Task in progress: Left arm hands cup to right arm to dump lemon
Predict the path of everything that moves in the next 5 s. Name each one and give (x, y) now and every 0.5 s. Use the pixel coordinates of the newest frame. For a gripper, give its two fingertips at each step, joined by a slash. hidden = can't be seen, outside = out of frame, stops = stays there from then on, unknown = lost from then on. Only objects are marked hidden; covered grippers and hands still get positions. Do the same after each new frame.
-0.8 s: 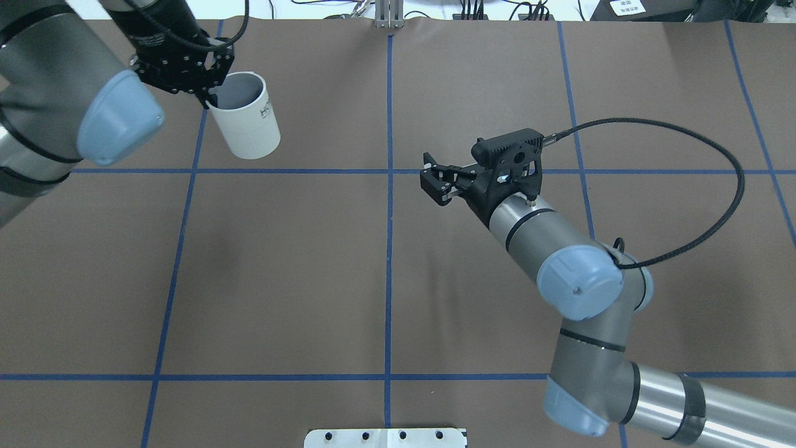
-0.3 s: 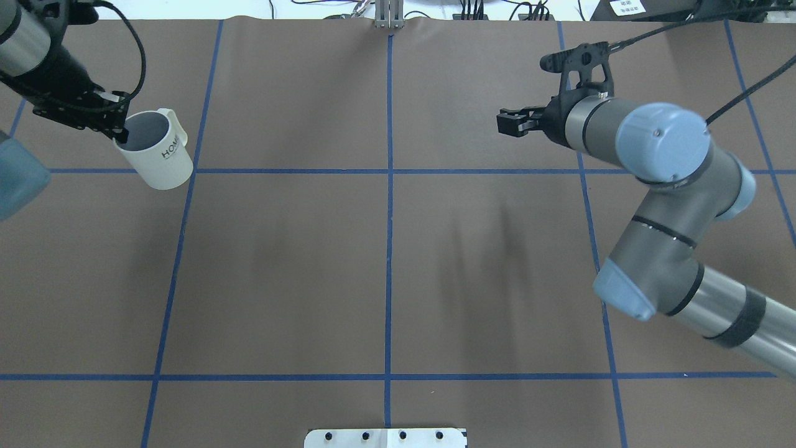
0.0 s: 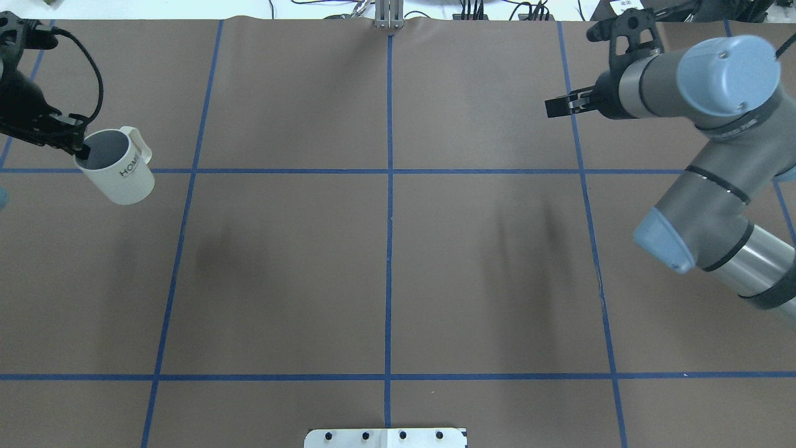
white HOME mug: (117, 165) (84, 189) (65, 202) (62, 203) (63, 209) (66, 216) stops
robot's left gripper: (83, 155)/(86, 155) (45, 185)/(48, 185) (34, 195)/(37, 195) (31, 197)/(33, 198) (32, 200)/(35, 200) (37, 206)/(39, 207) (18, 202)/(52, 206) outside/(16, 198) outside outside outside
robot's right gripper: (553, 107)/(600, 94) (646, 126)/(691, 116) (681, 133)/(726, 124) (684, 132)/(729, 123) (685, 134)/(730, 124) (685, 134)/(730, 125) (692, 130)/(739, 122) (759, 126)/outside outside outside outside

